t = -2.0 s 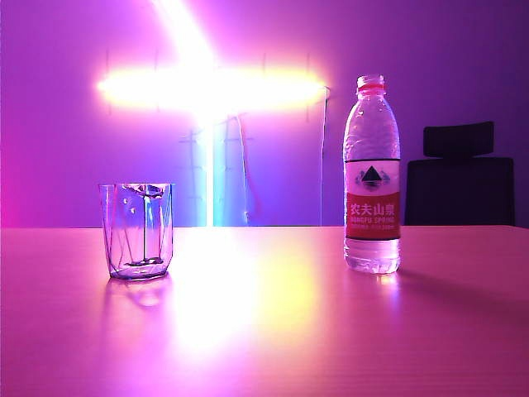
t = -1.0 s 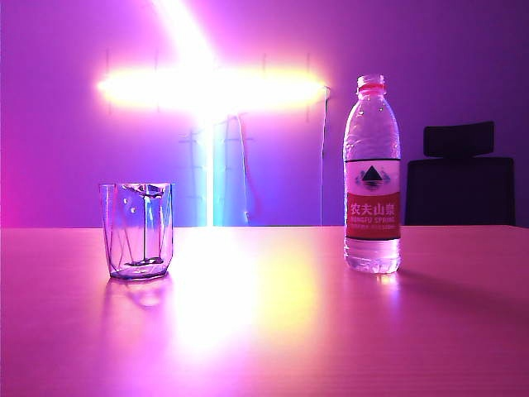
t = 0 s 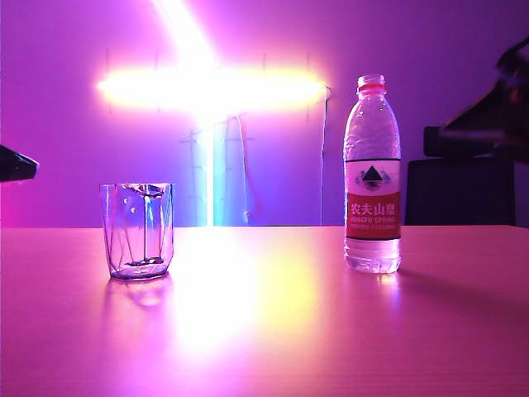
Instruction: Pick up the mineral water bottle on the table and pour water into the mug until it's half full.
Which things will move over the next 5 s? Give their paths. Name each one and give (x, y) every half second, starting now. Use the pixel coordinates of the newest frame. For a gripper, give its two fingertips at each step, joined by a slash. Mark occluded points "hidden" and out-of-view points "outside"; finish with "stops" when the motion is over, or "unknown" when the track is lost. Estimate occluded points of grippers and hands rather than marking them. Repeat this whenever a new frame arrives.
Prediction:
clear water bottle with red label: (372, 176) (371, 176) (371, 175) (372, 171) (351, 139) (254, 126) (233, 160) (232, 166) (237, 163) (239, 162) (242, 160)
robot's left gripper: (40, 176)/(40, 176) (40, 176)/(40, 176) (40, 176)/(40, 176) (40, 176)/(40, 176) (27, 177)/(27, 177) (14, 151)/(14, 151) outside stops
robot's right gripper: (443, 132)/(496, 154) (361, 170)/(402, 184) (345, 174)/(386, 186) (355, 181)/(378, 188) (334, 131)/(354, 138) (239, 139)/(258, 131) (218, 192)/(230, 171) (237, 187)/(241, 160) (247, 182)/(246, 154) (253, 179)/(249, 151) (251, 178)/(248, 150)

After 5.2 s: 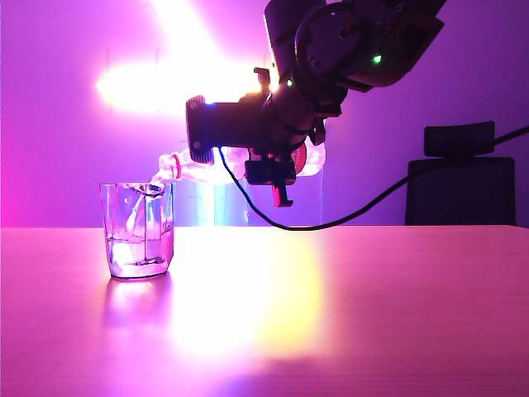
clear water bottle with red label: (243, 160) (239, 158) (238, 147) (278, 141) (339, 161) (345, 172) (341, 176) stops
robot's right gripper: (251, 178)/(248, 150) (250, 177)/(247, 149) (239, 168)/(243, 144) (252, 127)/(273, 121) (327, 166)/(349, 171) (323, 179)/(345, 183) (311, 178)/(354, 188) (331, 181)/(381, 194) (422, 95)/(454, 112) (471, 87)/(472, 88) (472, 84)/(473, 85)

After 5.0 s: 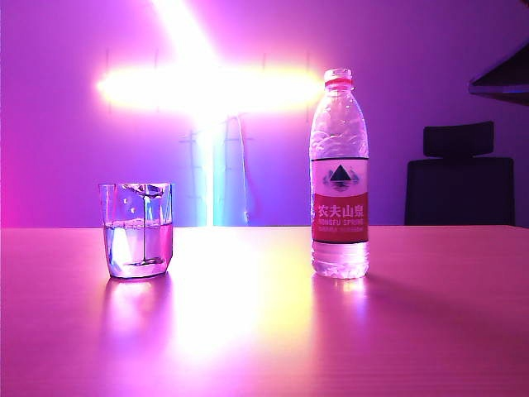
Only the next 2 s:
robot's right gripper: (472, 84)/(473, 85) outside outside outside outside

